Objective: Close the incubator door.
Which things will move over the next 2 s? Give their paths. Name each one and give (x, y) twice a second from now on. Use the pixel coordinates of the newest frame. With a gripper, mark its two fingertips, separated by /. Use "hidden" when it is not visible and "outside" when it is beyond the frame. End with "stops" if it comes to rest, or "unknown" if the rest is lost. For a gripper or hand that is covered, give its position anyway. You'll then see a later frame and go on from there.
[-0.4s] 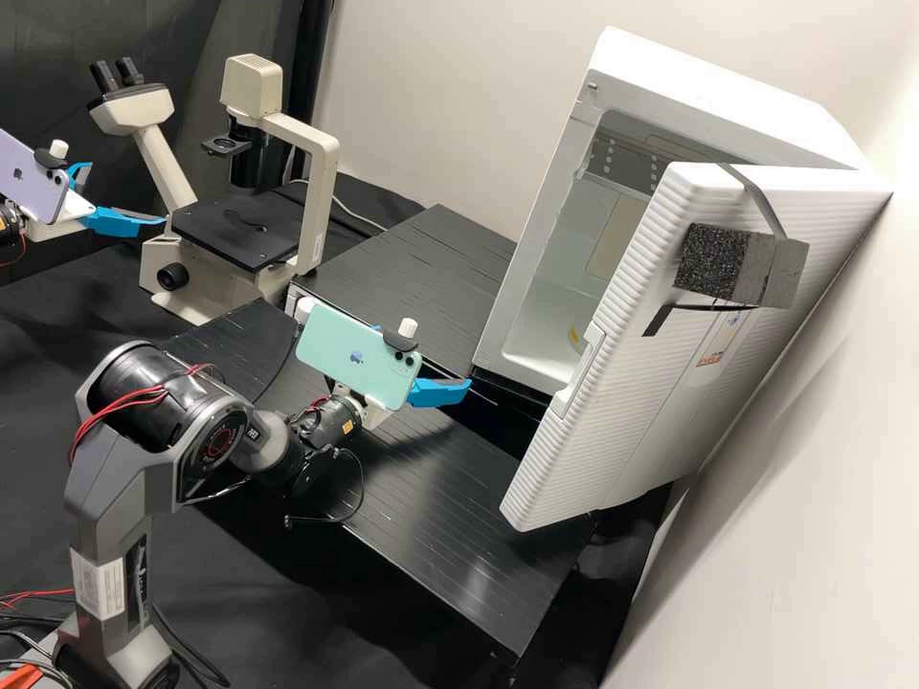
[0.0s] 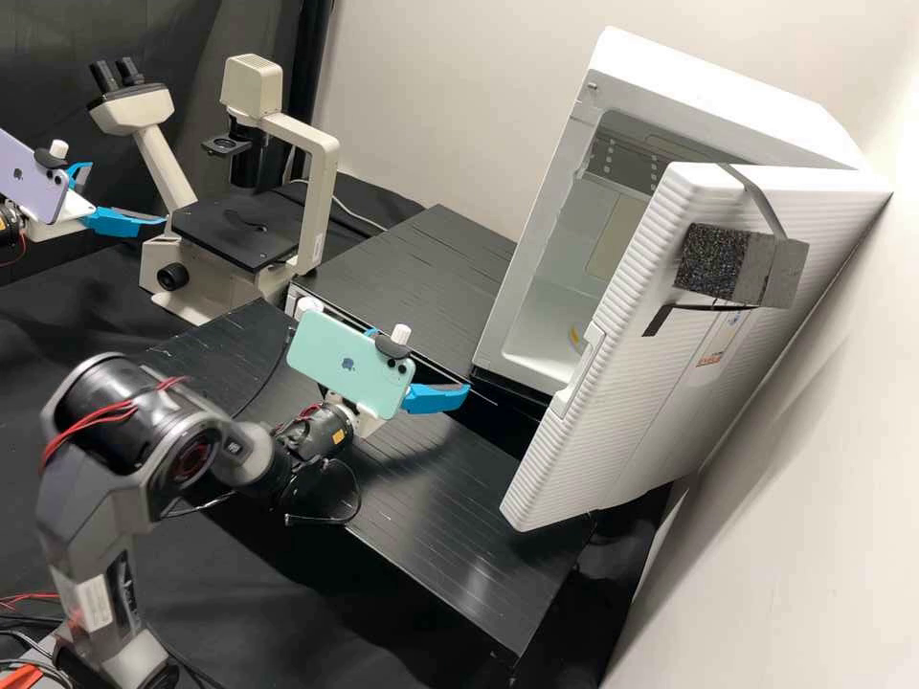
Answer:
right gripper: (470, 388)/(378, 330) (498, 379)/(392, 303) (550, 428)/(441, 313) (576, 455)/(479, 342) (592, 471)/(503, 359)

